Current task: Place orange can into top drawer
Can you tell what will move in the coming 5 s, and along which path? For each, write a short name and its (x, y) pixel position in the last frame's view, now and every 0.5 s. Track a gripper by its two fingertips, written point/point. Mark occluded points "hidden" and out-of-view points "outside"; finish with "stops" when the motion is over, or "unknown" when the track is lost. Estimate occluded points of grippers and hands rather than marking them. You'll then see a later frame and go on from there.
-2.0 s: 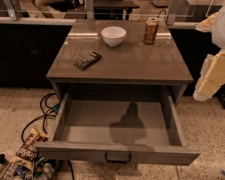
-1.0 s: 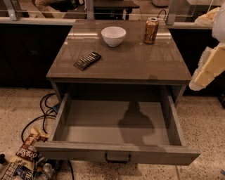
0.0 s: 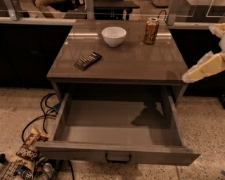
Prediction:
robot gripper with yellow fingers: (184, 79)/(210, 27) (182, 73)/(211, 26) (180, 69)/(211, 24) (173, 55)/(206, 20) (165, 42)/(201, 15) (160, 40)/(193, 18) (154, 36)/(185, 18) (149, 33)/(179, 16) (146, 33)/(175, 17) (143, 34)/(171, 19) (140, 35)/(168, 21)

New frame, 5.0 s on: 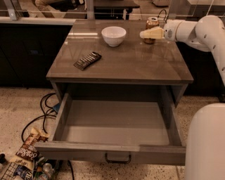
orange can: (151, 31) (151, 31) (151, 31) (146, 31) (144, 31) (142, 32) (143, 32) (148, 33) (154, 35) (162, 37) (171, 41)
robot gripper with yellow fingers: (140, 35)/(168, 21) (138, 34)/(164, 21) (136, 33)/(161, 21) (138, 30)/(146, 23) (138, 29)/(140, 24) (137, 29)/(139, 24) (137, 30)/(139, 24) (142, 31)/(144, 25) (148, 33)/(151, 27) (155, 35)/(159, 29) (164, 39)/(168, 32)

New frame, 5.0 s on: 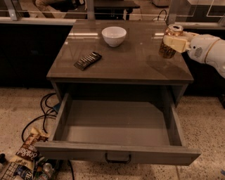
orange can: (171, 41) (172, 51) (167, 63) (162, 68) (160, 67) (160, 63) (162, 59) (162, 70) (157, 85) (151, 96) (147, 98)
robot gripper with yellow fingers: (164, 39)/(168, 32) (165, 50)/(170, 41) (160, 63)/(165, 53) (156, 71)/(161, 61) (154, 70)/(160, 60) (154, 66)/(159, 55) (156, 62)/(160, 50) (156, 74)/(160, 62) (151, 89)/(155, 77) (147, 100)/(150, 89) (142, 102)/(146, 91)

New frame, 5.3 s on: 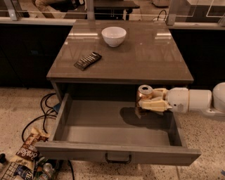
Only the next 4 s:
orange can: (144, 100) (132, 105) (121, 110) (112, 114) (107, 116) (105, 117) stops
robot gripper with yellow fingers: (140, 103)/(143, 92) (129, 108)/(131, 97) (117, 114)/(120, 102) (108, 118)/(111, 106) (103, 121)/(105, 108) (102, 121)/(104, 109) (102, 124)/(105, 107) (102, 129)/(107, 104) (103, 133)/(109, 101)

